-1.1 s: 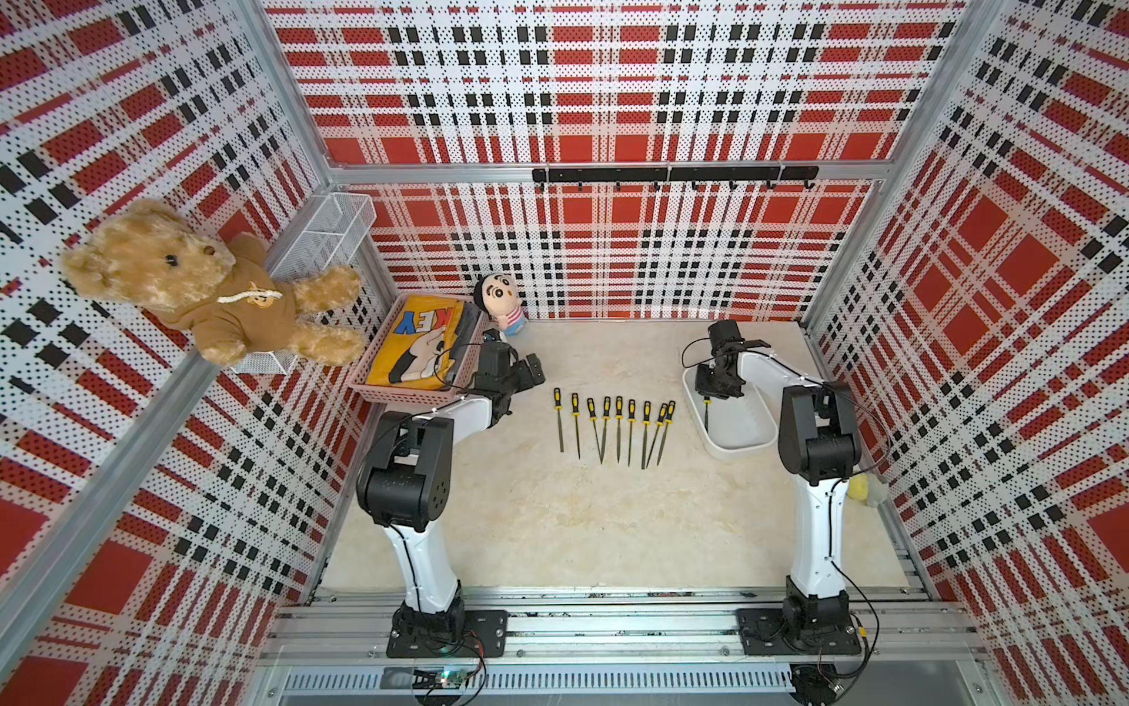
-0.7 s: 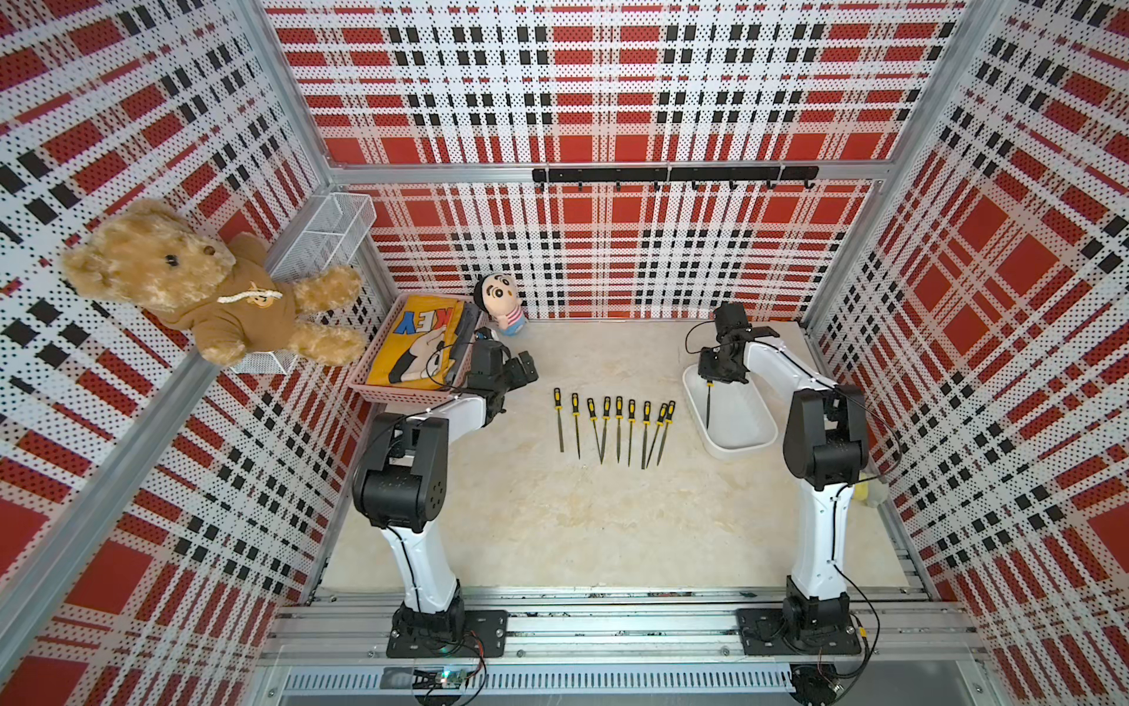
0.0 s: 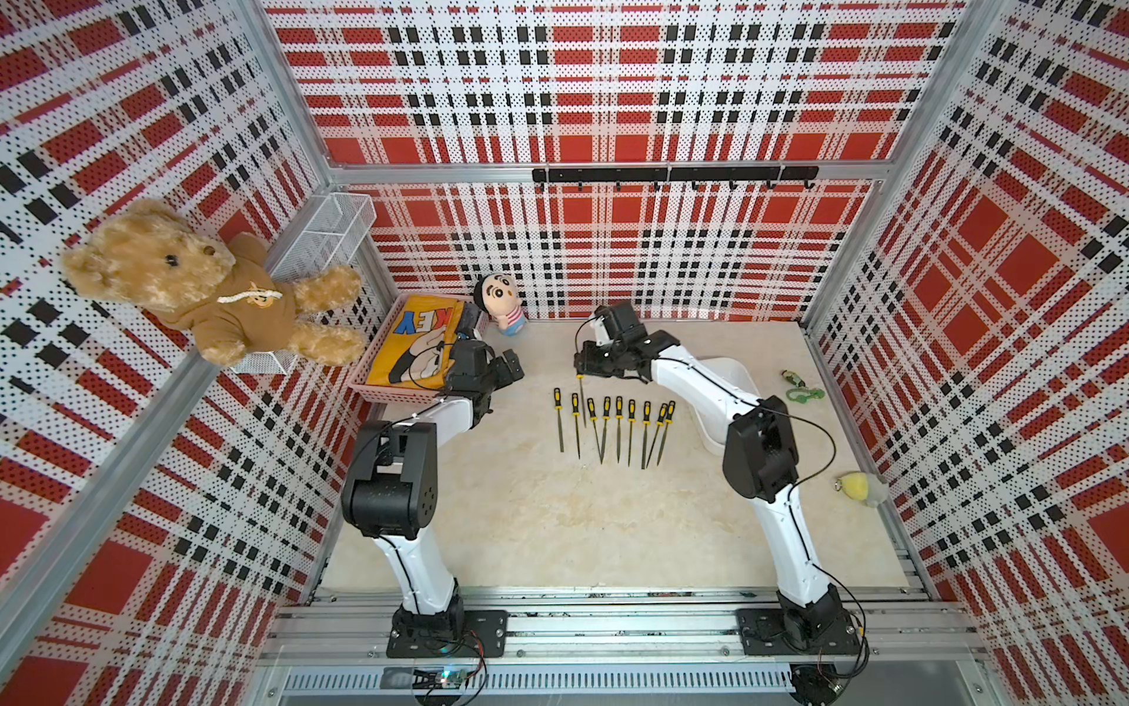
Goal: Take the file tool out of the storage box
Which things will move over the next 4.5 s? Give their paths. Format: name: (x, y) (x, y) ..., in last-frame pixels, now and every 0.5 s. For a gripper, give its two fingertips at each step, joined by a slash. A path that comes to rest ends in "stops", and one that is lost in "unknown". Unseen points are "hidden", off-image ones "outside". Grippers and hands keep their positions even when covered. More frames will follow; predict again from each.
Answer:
file with yellow and black handle: (582, 394) (553, 411) (545, 416) stops
robot's left gripper: (481, 372)/(515, 358) (465, 381)/(499, 364) (465, 382)/(500, 365) (465, 386)/(500, 369) (460, 384)/(495, 368) (420, 402)/(460, 384) (416, 419)/(459, 402) (425, 418)/(469, 404) stops
robot's right gripper: (578, 363)/(584, 364) (542, 383)/(547, 385) (540, 389)/(547, 390) (539, 389)/(549, 391) (586, 345)/(609, 347) (744, 351)/(787, 365) (781, 391)/(826, 408) (756, 411)/(800, 419) (740, 414)/(784, 417) (742, 413)/(786, 416)

